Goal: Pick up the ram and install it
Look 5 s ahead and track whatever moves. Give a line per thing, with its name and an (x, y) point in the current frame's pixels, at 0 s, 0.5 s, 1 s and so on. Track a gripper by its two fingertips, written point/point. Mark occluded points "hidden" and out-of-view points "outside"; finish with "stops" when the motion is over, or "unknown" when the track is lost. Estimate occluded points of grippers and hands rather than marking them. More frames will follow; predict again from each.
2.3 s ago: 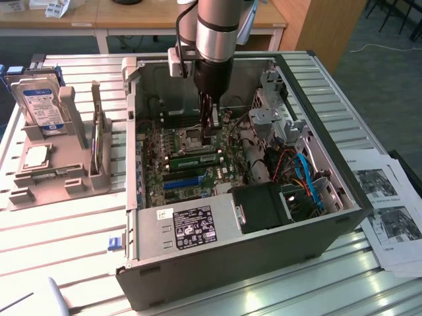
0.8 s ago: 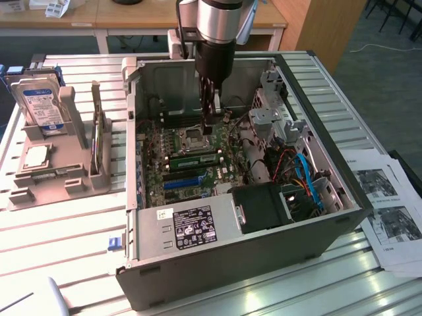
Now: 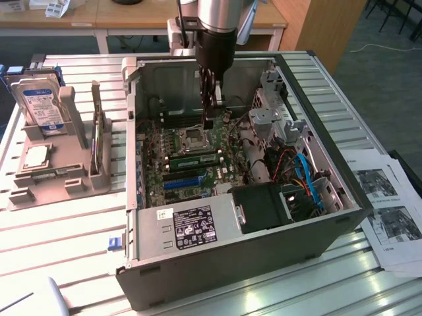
black robot gripper: (208, 129)/(208, 127) (209, 125)/(208, 123) (209, 122)/(208, 120) (209, 120)/(209, 118) (210, 118)/(209, 116) (210, 118)/(209, 116) (210, 118)/(209, 116) (210, 117)/(209, 116) (210, 117)/(209, 116) (210, 117)/(210, 116) (215, 117)/(214, 116)

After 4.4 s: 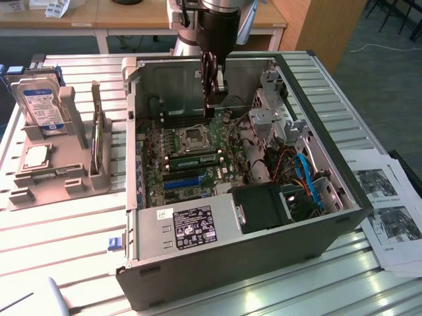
black robot gripper: (210, 117)/(209, 116) (214, 117)/(213, 116) (218, 117)/(217, 116) (222, 117)/(221, 115) (224, 117)/(223, 116) (224, 119)/(223, 118) (223, 121)/(223, 120) (223, 124)/(222, 122) (223, 126)/(222, 125) (222, 128)/(222, 127) (222, 131)/(221, 129)

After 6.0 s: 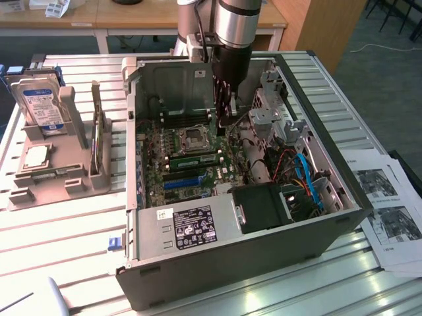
black robot gripper: (221, 135)/(220, 134) (221, 137)/(220, 136) (220, 140)/(220, 138) (220, 142)/(219, 141) (220, 144)/(219, 143) (219, 146)/(219, 145) (219, 148)/(219, 146) stops

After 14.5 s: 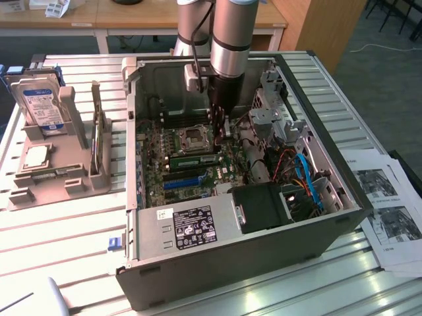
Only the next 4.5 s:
black robot gripper: (217, 152)/(216, 151) (214, 152)/(213, 151) (210, 152)/(210, 151) (207, 153)/(206, 152) (203, 154)/(202, 152) (199, 154)/(198, 152) (195, 154)/(195, 153) stops

